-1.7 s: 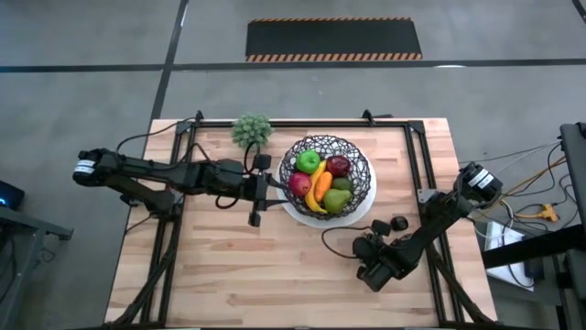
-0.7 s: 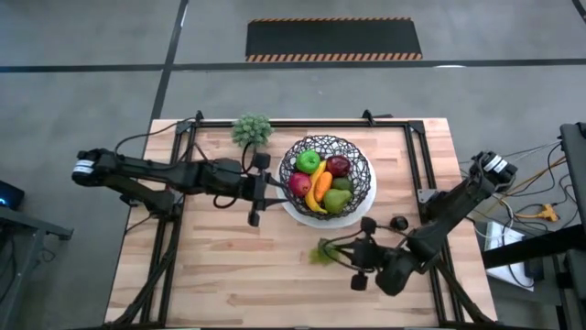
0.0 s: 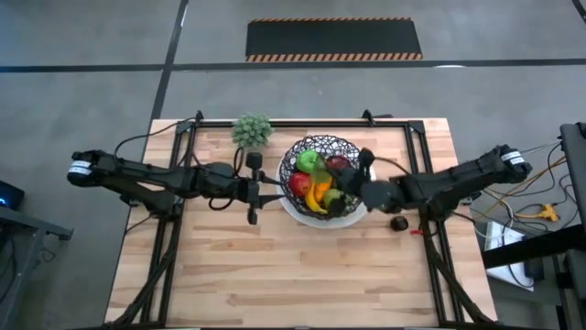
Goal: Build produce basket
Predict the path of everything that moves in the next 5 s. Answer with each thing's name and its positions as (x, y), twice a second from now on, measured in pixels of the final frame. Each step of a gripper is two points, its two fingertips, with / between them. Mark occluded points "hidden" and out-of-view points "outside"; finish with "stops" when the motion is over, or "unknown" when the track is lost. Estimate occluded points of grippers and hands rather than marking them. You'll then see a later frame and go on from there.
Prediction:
green grape bunch: (325, 173) (334, 173) (342, 173) (347, 172) (351, 172) (354, 173) stops
robot's left gripper: (286, 186)/(285, 195) (277, 182)/(277, 191) (275, 181)/(275, 190) (275, 181)/(275, 190) (275, 182)/(275, 191) (274, 182)/(274, 191) (274, 180)/(274, 189) (272, 175)/(273, 184) stops
robot's right gripper: (326, 170)/(326, 170) (336, 152)/(336, 152) (353, 163)/(353, 163) (352, 165)/(354, 163) (347, 175)/(354, 168) (378, 181)/(381, 180) (385, 221)/(389, 218) (390, 233)/(407, 226) (389, 228)/(406, 221) (387, 230)/(400, 224) (377, 236)/(388, 230)

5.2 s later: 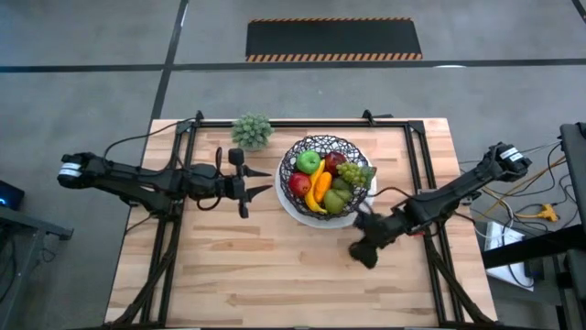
dark plum: (363, 221) (332, 181) (329, 171) stops
robot's left gripper: (271, 175)/(272, 184) (271, 175)/(271, 184) (270, 175)/(271, 184) (270, 174)/(271, 183) (274, 181)/(275, 189) (297, 174)/(297, 174) (311, 156)/(312, 160) (313, 155)/(313, 157) (308, 151)/(308, 151) (307, 150)/(307, 151) (297, 161)/(297, 161)
robot's right gripper: (356, 256)/(361, 246) (327, 186)/(336, 175) (323, 167)/(332, 159) (318, 168)/(330, 154) (333, 180)/(344, 163) (340, 182)/(350, 165) (336, 193)/(342, 173) stops

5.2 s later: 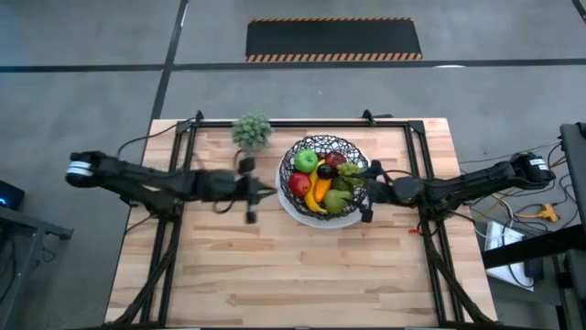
robot's left gripper: (280, 187)/(280, 188) (244, 191)/(244, 191) (237, 193)/(237, 193) stops
robot's right gripper: (340, 196)/(344, 176) (358, 191)/(362, 171) (365, 191)/(369, 171) (371, 186)/(376, 165) (380, 181)/(386, 161) stops

